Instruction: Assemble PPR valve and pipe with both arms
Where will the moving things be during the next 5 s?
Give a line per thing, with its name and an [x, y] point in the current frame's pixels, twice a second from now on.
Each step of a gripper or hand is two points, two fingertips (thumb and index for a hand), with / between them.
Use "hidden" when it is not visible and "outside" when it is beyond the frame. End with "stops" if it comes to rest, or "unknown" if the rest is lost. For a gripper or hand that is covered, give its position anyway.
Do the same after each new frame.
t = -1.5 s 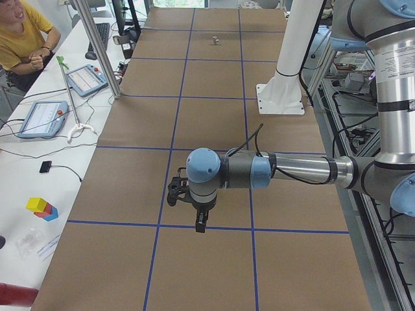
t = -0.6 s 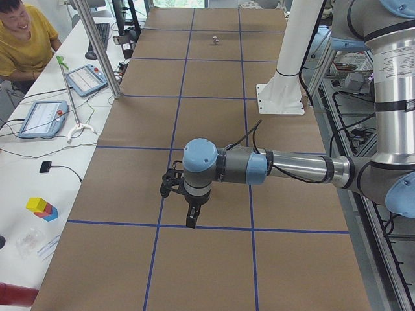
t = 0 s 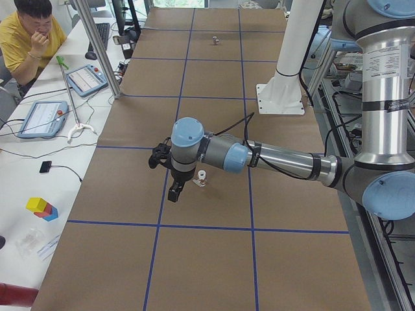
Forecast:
white PPR valve: [201, 179] [201, 179] [201, 179] [201, 179] [201, 179] [201, 178] [202, 168] [204, 147] [206, 126] [207, 113] [209, 102]
hand on the left: [45, 36]/[48, 35] [39, 29]/[42, 30] [32, 22]/[36, 24] [28, 18]/[33, 20] [28, 17]/[33, 19] [27, 17]/[33, 19] [27, 17]/[31, 18] [26, 17]/[27, 17] [25, 17]/[24, 15] [23, 20]/[20, 17] [21, 22]/[17, 20]
robot's left gripper: [175, 200]/[186, 181] [183, 179]/[191, 161] [195, 179]/[200, 162] [199, 182]/[204, 167] [201, 185]/[206, 170] [202, 184]/[207, 171] [203, 179]/[206, 171] [200, 164]/[202, 157] [205, 131]/[206, 125] [212, 102]/[212, 97] [212, 92]/[212, 88]

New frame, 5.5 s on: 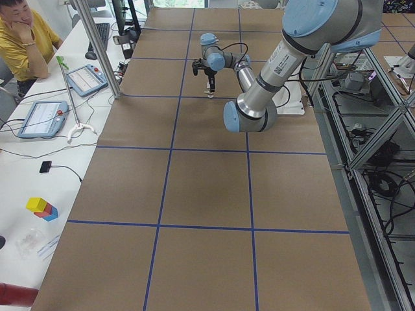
robot's left gripper: [213, 92]/[212, 88] [213, 93]/[213, 88] [213, 93]/[213, 84] [211, 88]/[210, 78] [214, 94]/[216, 83] [207, 112]/[213, 100] [193, 140]/[204, 127] [190, 145]/[201, 132] stops
robot's right gripper: outside outside outside outside [209, 2]/outside [208, 11]/[209, 7] [212, 23]/[214, 19] [215, 34]/[216, 29] [214, 41]/[215, 35] [215, 43]/[215, 38] [215, 42]/[215, 40]

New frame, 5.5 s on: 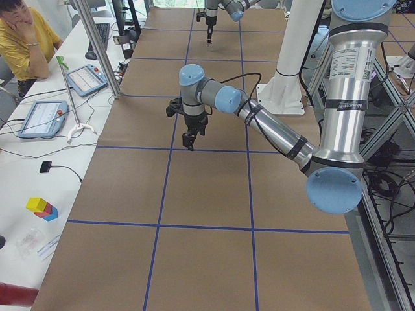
small metal pipe fitting: [209, 42] [205, 47] [202, 53] [205, 63] [208, 72] [209, 76] [211, 79] [212, 81] stops
robot's left gripper: [191, 150]/[202, 136] [183, 175]/[193, 158] [179, 202]/[189, 182] [181, 205]/[191, 185] stops
robot's right gripper: [209, 44]/[209, 42] [202, 48]/[202, 46] [200, 55]/[202, 54] [205, 65]/[206, 63] [207, 74]/[209, 71] [206, 80]/[208, 77] [209, 81]/[210, 78] [211, 82]/[213, 79] stops

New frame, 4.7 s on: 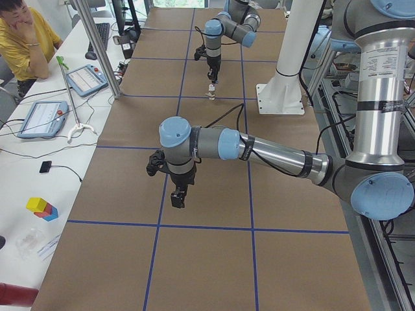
robot's left gripper: [182, 206]/[191, 185] [182, 206]/[191, 185] [182, 207]/[192, 186] [183, 207]/[192, 186] [183, 207]/[192, 186] [183, 207]/[192, 186] [183, 207]/[192, 186] [184, 210]/[192, 189] [188, 217]/[194, 194] [194, 226]/[200, 203] [198, 230]/[204, 206]
robot's right gripper: [212, 83]/[214, 80] [212, 83]/[213, 80] [211, 83]/[213, 80] [211, 83]/[212, 80] [212, 84]/[213, 81] [211, 86]/[212, 83] [207, 87]/[212, 79] [204, 84]/[209, 75] [191, 57]/[195, 50] [185, 34]/[187, 26] [189, 18]/[188, 10]

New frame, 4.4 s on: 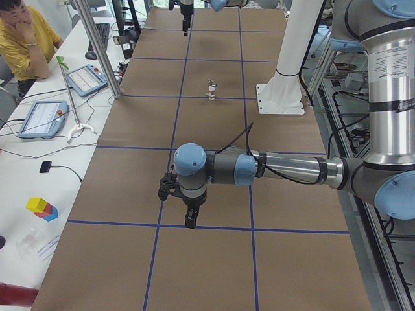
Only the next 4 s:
hand on the left: [19, 25]/[15, 22] [19, 25]/[15, 22] [21, 25]/[17, 22] [24, 26]/[24, 23] [28, 27]/[31, 24] [28, 25]/[31, 21] [27, 23]/[29, 20] [25, 23]/[27, 20] [23, 22]/[25, 19]
robot's left gripper: [193, 224]/[199, 202] [198, 229]/[204, 206] [200, 234]/[204, 210] [204, 236]/[208, 212] [206, 237]/[209, 212] [208, 239]/[211, 214] stops
robot's right gripper: [185, 37]/[187, 29] [188, 20]/[187, 13] [196, 9]/[194, 3] [204, 10]/[202, 4] [204, 7]/[204, 1] [206, 6]/[205, 0] stops

